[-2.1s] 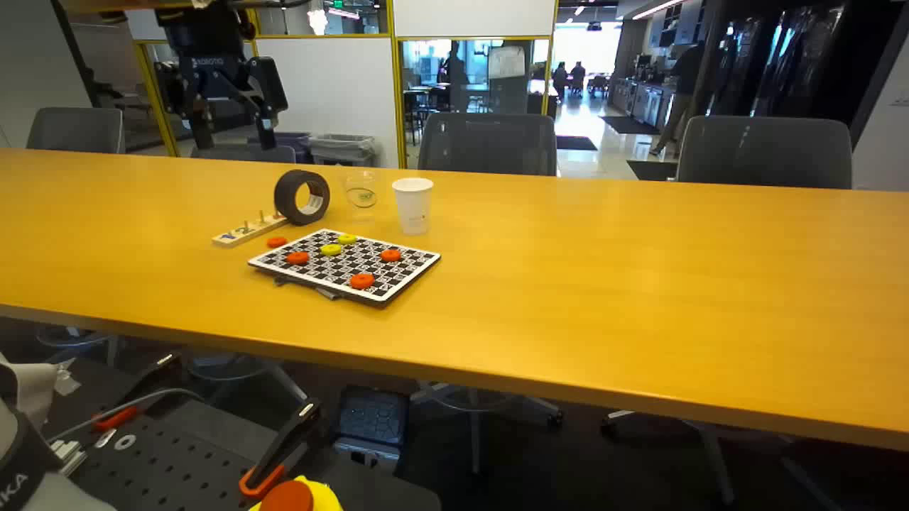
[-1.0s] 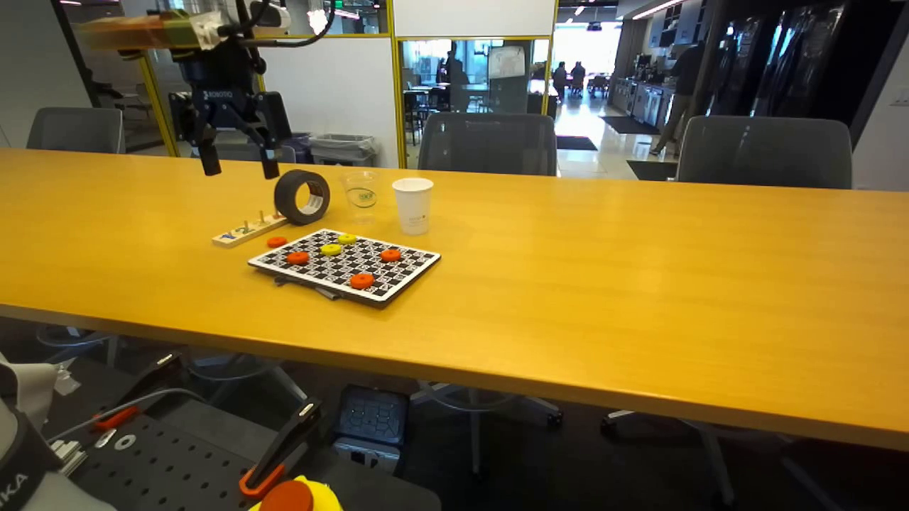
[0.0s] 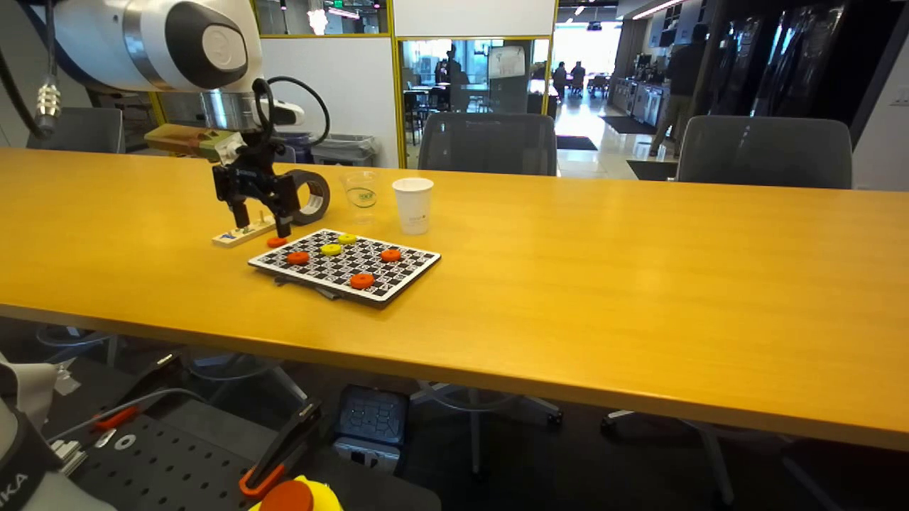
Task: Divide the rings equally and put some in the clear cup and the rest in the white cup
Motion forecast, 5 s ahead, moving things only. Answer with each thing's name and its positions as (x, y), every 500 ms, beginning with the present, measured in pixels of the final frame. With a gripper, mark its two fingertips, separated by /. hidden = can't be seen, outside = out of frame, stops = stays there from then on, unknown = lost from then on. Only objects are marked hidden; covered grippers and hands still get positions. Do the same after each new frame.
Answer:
orange ring: (297, 258) (297, 258) (297, 258) (297, 258) (297, 258) (297, 259) (313, 226) (334, 184) (361, 168) (388, 170) (406, 175)
gripper: (284, 235)/(245, 226) (296, 248)/(262, 239) (314, 255)/(283, 247) (323, 259)/(293, 251) (322, 259)/(292, 251) (312, 260)/(295, 256) (310, 257)/(296, 254) (340, 187)/(325, 185) (378, 163)/(363, 162) (398, 173)/(383, 171) (420, 176)/(405, 173)

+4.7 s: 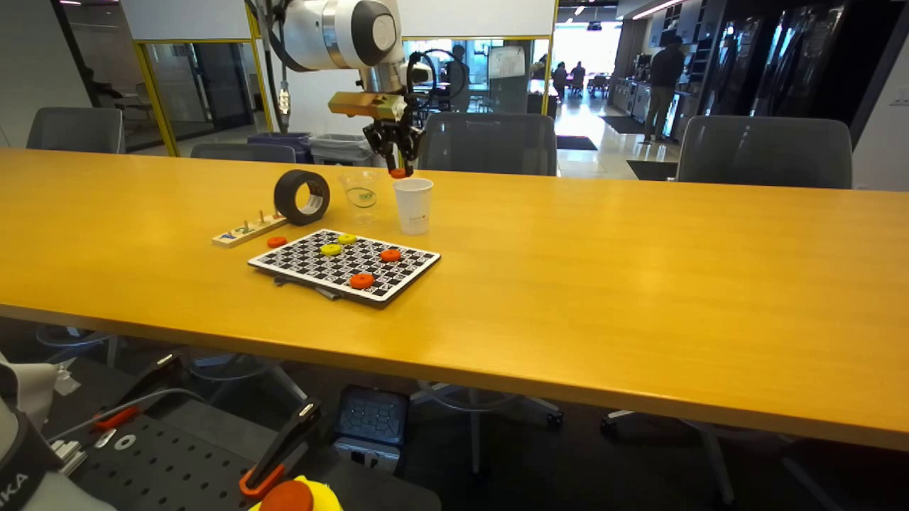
gripper: (409, 175)/(394, 173) (423, 177)/(408, 175) (423, 181)/(403, 178) (427, 169)/(392, 165) (385, 179)/(346, 175) (347, 216)/(306, 211) (343, 237)/(300, 232) (338, 248)/(296, 243) (337, 254)/(296, 249) (347, 251)/(306, 246) (348, 253)/(320, 249)

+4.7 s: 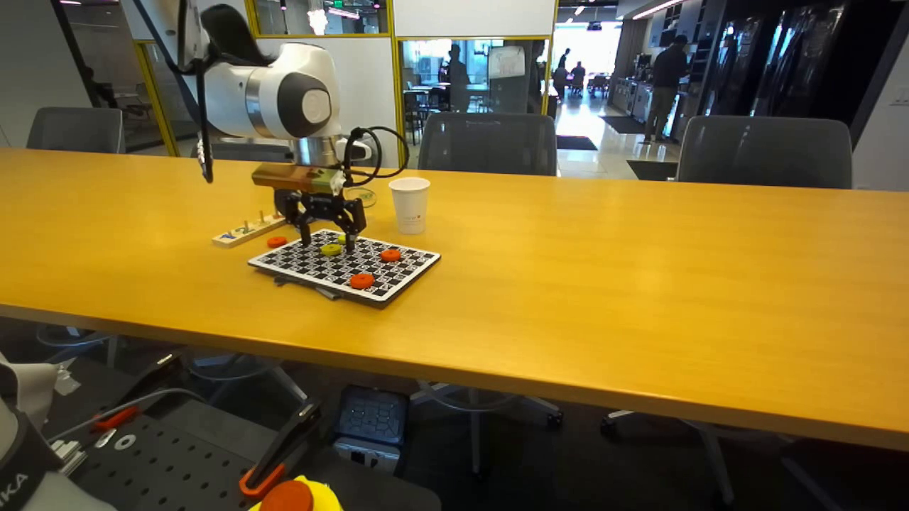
yellow ring: (331, 250) (334, 239) (337, 229) (331, 198) (332, 177) (343, 172) (356, 183) (362, 195) (363, 206) (364, 216) (364, 216)
gripper: (349, 250)/(309, 245) (348, 252)/(326, 249) (350, 245)/(332, 244) (344, 195)/(326, 195) (343, 175)/(325, 176) (353, 171)/(336, 172) (369, 169)/(353, 170) (381, 170)/(348, 174) (374, 172)/(336, 174) (309, 195)/(263, 196) (244, 221)/(191, 233)

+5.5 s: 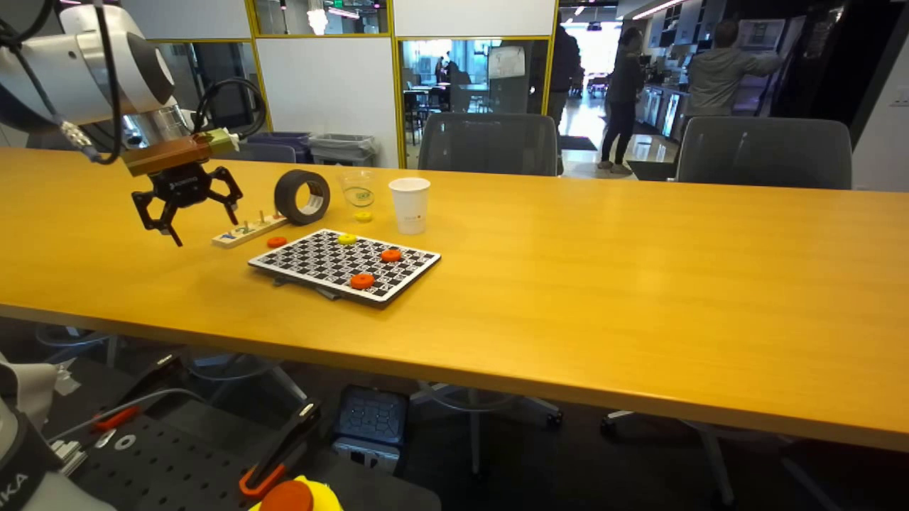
orange ring: (277, 241) (277, 241) (277, 241) (277, 241) (277, 241) (277, 241) (278, 238) (281, 219) (316, 179) (363, 166) (383, 169)
gripper: (233, 223)/(183, 242) (248, 223)/(202, 243) (272, 225)/(231, 243) (289, 231)/(251, 248) (295, 232)/(258, 248) (297, 235)/(264, 248) (288, 239)/(271, 246) (286, 220)/(269, 225) (330, 177)/(313, 181) (373, 167)/(357, 171) (390, 169)/(376, 173)

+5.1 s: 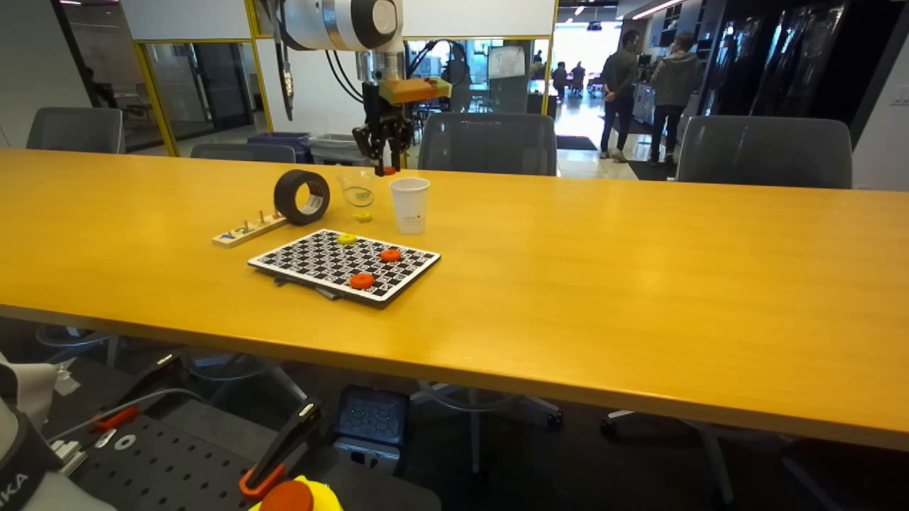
gripper: (396, 171)/(382, 176) (412, 178)/(399, 182) (425, 172)/(398, 181) (420, 164)/(386, 173) (386, 169)/(343, 175) (344, 192)/(295, 195) (343, 212)/(297, 211) (350, 229)/(308, 226) (360, 236)/(320, 232) (366, 239)/(334, 236) (363, 239)/(346, 238)

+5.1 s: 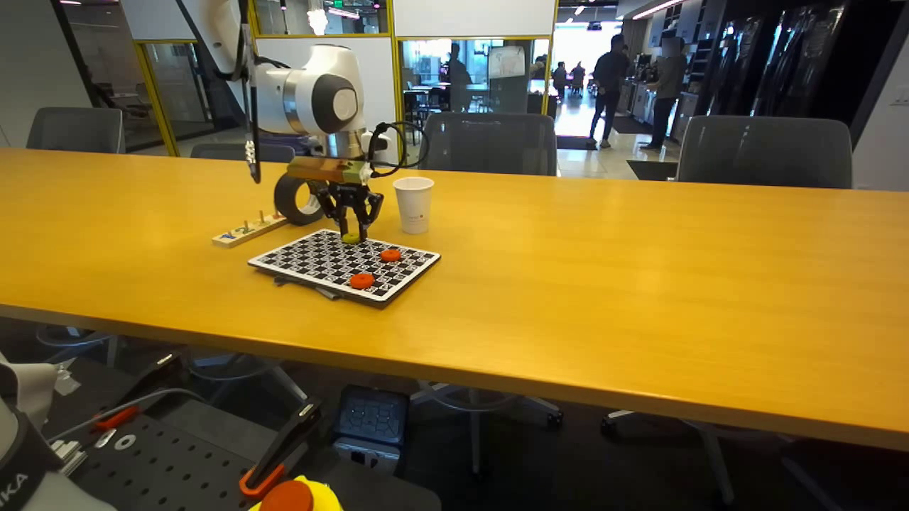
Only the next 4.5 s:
yellow ring: (351, 238) (351, 204) (352, 183) (354, 173) (359, 197) (359, 212) stops
gripper: (363, 238)/(346, 236) (362, 206)/(346, 204) (364, 179)/(347, 178) (365, 174)/(349, 173) (366, 171)/(350, 171) (377, 167)/(342, 167) (381, 171)/(343, 171) (383, 200)/(342, 199) (389, 230)/(347, 227) (397, 255)/(356, 248)

